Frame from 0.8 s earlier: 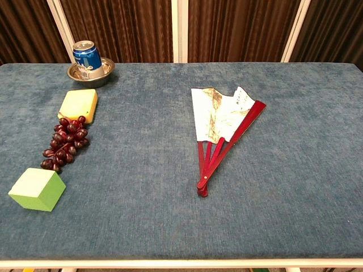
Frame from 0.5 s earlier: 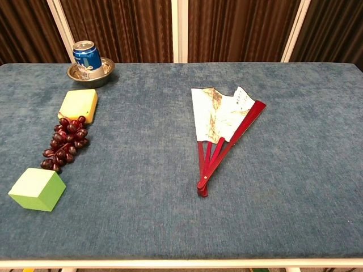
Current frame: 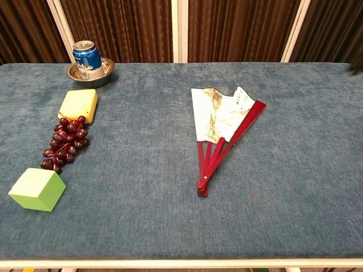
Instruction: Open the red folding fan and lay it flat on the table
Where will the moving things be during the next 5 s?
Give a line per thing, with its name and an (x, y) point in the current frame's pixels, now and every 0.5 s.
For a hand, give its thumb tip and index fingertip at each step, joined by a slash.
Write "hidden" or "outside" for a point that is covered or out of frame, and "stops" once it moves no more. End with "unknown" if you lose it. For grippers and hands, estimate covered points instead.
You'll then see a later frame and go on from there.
red folding fan: (220, 125) (220, 125) (220, 125) (216, 124) (204, 119) (204, 96) (190, 58) (166, 41) (138, 32) (151, 29) (166, 27)
left robot hand: outside outside outside outside outside outside (43, 68)/(47, 15) (93, 83)/(91, 41) (128, 82)/(119, 48) (122, 68)/(111, 47) (110, 57)/(97, 46)
right robot hand: outside (272, 133)/(257, 106) (246, 133)/(236, 116) (240, 138)/(231, 123) (226, 123)/(218, 114) (218, 83)/(210, 75) (212, 16)/(207, 13) outside outside outside outside

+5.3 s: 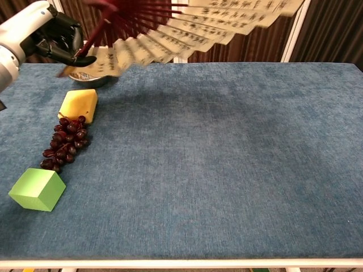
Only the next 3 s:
red folding fan: (170, 27) (203, 36) (204, 77) (187, 122) (191, 132) stops
left robot hand: (95, 59)/(78, 48) (83, 63)/(68, 52) (85, 79)/(88, 53) (81, 101)/(97, 42) (75, 109)/(96, 48) outside outside
right robot hand: outside (282, 11)/(278, 0) (297, 74)/(262, 22) (319, 99)/(282, 29) (342, 101)/(305, 30) outside outside

